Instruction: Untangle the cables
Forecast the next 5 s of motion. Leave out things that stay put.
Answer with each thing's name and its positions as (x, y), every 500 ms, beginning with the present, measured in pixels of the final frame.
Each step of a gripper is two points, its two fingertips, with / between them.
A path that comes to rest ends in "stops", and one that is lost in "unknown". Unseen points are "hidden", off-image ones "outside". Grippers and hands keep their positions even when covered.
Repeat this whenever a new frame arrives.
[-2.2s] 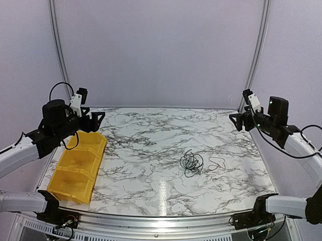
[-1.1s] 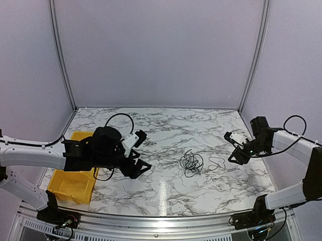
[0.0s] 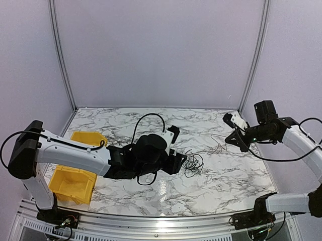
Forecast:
thin black cable: (218, 144) (212, 146) (205, 149) (201, 148) (200, 147) (200, 147) (198, 146) (192, 144) (166, 135) (121, 118) (102, 113)
robot's left gripper: (174, 152)/(186, 158) (182, 146)/(195, 153) (183, 147)/(191, 146) (199, 158)/(203, 157) (195, 154)/(196, 153) (195, 152)/(197, 149) (196, 154)/(197, 153) (194, 153)/(194, 153) (140, 114)/(140, 114) (120, 96)/(120, 96) (95, 82)/(95, 82)
robot's right gripper: (226, 141)/(226, 141) (217, 138)/(218, 138) (212, 143)/(212, 143) (209, 142)/(209, 142) (208, 141)/(208, 141) (207, 141)/(207, 141) (206, 139)/(206, 139) (206, 140)/(206, 140) (215, 144)/(215, 144) (205, 151)/(206, 142) (209, 161)/(210, 152)

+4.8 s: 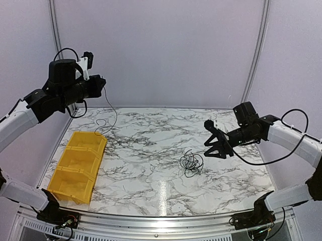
thin black cable: (107, 112) (97, 114) (89, 131) (83, 135) (89, 140) (91, 144) (89, 144) (88, 143) (88, 143) (88, 143) hidden
robot's left gripper: (104, 82)/(104, 82) (82, 82)/(82, 82) (71, 97)/(71, 97) (67, 102)/(68, 102) (74, 122)/(74, 122) (84, 135)/(84, 135) (76, 136)/(77, 136) (65, 123)/(84, 122) (78, 108)/(98, 109) (102, 119)/(117, 119) (156, 145)/(169, 150)
robot's right gripper: (205, 154)/(205, 145) (209, 158)/(211, 150) (208, 160)/(210, 152) (208, 161)/(210, 153) (208, 161)/(210, 153) (208, 162)/(210, 154) (208, 162)/(210, 154) (208, 161)/(211, 153) (209, 158)/(212, 150) (206, 153)/(208, 147) (201, 156)/(203, 152)

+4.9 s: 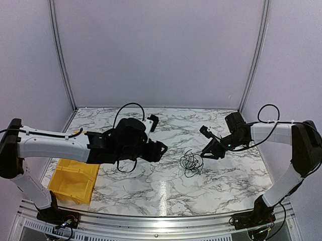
thicker black cable: (193, 162) (193, 162) (193, 162) (194, 153) (196, 124) (201, 119) (204, 147) (209, 143) (210, 142) (208, 144) (205, 144)
robot's left gripper: (153, 144)/(167, 149) (177, 154)/(191, 158) (181, 159)/(195, 162) (183, 158)/(195, 159) (185, 158)/(194, 159) (179, 161)/(190, 164) (185, 165)/(197, 172) (186, 154)/(199, 155) (173, 163)/(187, 168) (188, 149)/(201, 152) (200, 150)/(205, 150)
robot's right gripper: (201, 156)/(203, 152) (201, 158)/(201, 157) (200, 158)/(200, 158) (200, 160)/(200, 160) (203, 126)/(203, 126) (212, 117)/(212, 116) (213, 143)/(213, 143) (216, 144)/(217, 143) (218, 141)/(218, 141) (216, 143)/(216, 143) (216, 144)/(216, 144)

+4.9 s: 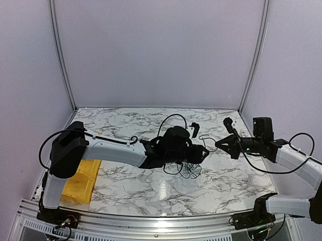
thicker black cable: (207, 144) (192, 144) (153, 129) (116, 127) (90, 132) (87, 141) (87, 143) (87, 144) (87, 144) hidden hidden
robot's left gripper: (200, 151)/(208, 152) (179, 146)/(179, 146) (145, 123)/(145, 123) (94, 114)/(95, 114) (79, 124)/(80, 124) (78, 134)/(78, 134) (82, 141)/(82, 141) (80, 140)/(87, 142) (74, 128)/(87, 130) (86, 122)/(99, 126) (107, 142)/(116, 146)
robot's right gripper: (216, 144)/(216, 144) (215, 145)/(217, 142) (216, 147)/(220, 142) (223, 148)/(229, 143) (224, 146)/(230, 140) (225, 146)/(230, 139) (225, 146)/(231, 140) (225, 147)/(231, 140) (225, 147)/(231, 140) (227, 146)/(233, 139) (226, 145)/(229, 140)

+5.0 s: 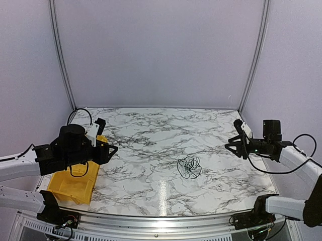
thin white cable: (185, 166) (185, 166) (185, 166) (185, 166) (184, 167) (182, 167) (180, 167) (164, 151) (132, 122) (115, 114) (123, 128)
tangled dark green cables: (189, 167) (189, 167) (189, 167) (189, 167) (189, 168) (189, 169) (189, 169) (190, 168) (192, 167) (194, 166) (196, 165)
robot's left gripper: (108, 145)/(117, 148) (139, 155)/(149, 156) (164, 163)/(171, 161) (171, 166)/(175, 165) (171, 168)/(171, 168) (168, 169)/(168, 169) (165, 168)/(165, 168) (149, 144)/(150, 144) (104, 106)/(104, 106) (96, 102)/(96, 102) (113, 119)/(113, 119)
robot's right gripper: (225, 146)/(228, 141) (210, 146)/(212, 142) (205, 152)/(207, 147) (205, 152)/(208, 146) (190, 153)/(193, 138) (179, 166)/(182, 153) (180, 167)/(181, 164) (181, 167)/(182, 164) (185, 163)/(186, 161) (190, 161)/(192, 155) (198, 136)/(201, 126)

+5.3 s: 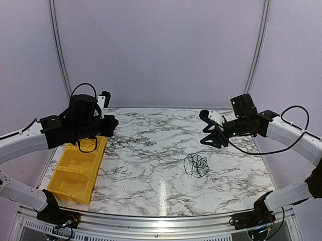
thin white cable: (124, 129) (103, 128) (88, 143) (85, 154) (83, 162) (82, 163) (81, 164) (81, 164) (81, 164) (81, 164) hidden
robot's left gripper: (117, 122)/(117, 122) (94, 118)/(94, 118) (75, 125)/(75, 125) (65, 138)/(66, 138) (72, 160)/(72, 160) (69, 158)/(82, 156) (83, 134)/(98, 131) (149, 143)/(156, 143) (175, 162)/(182, 161) (182, 163)/(187, 162) (188, 162)/(189, 161)
robot's right gripper: (201, 142)/(204, 131) (217, 147)/(222, 139) (215, 150)/(220, 142) (215, 150)/(220, 142) (215, 150)/(220, 142) (215, 152)/(220, 143) (215, 151)/(220, 143) (215, 153)/(218, 146) (206, 163)/(209, 154) (206, 164)/(209, 155) (198, 153)/(202, 143)

